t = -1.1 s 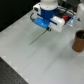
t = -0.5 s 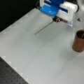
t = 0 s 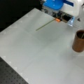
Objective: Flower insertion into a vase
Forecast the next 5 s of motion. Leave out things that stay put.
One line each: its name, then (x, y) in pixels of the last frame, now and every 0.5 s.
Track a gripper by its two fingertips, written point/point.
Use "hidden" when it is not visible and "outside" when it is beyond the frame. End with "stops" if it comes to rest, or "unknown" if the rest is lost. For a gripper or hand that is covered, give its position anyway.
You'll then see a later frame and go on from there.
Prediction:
red flower with green stem: (58, 17) (73, 21) (78, 19) (80, 20) (82, 21) hidden hidden hidden (82, 27) (82, 29) (82, 31)
gripper: (60, 17)/(61, 18) (74, 22)/(74, 22) (79, 18)/(80, 18) outside outside outside outside outside outside outside outside

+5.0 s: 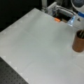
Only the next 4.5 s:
red flower with green stem: (82, 31) (82, 34) (82, 34) (83, 35) (83, 35) hidden hidden (83, 35) stops
gripper: outside outside outside outside outside (80, 21)/outside (67, 26)/(79, 33) (52, 28)/(64, 35) (40, 25)/(50, 32) (39, 26)/(49, 32)

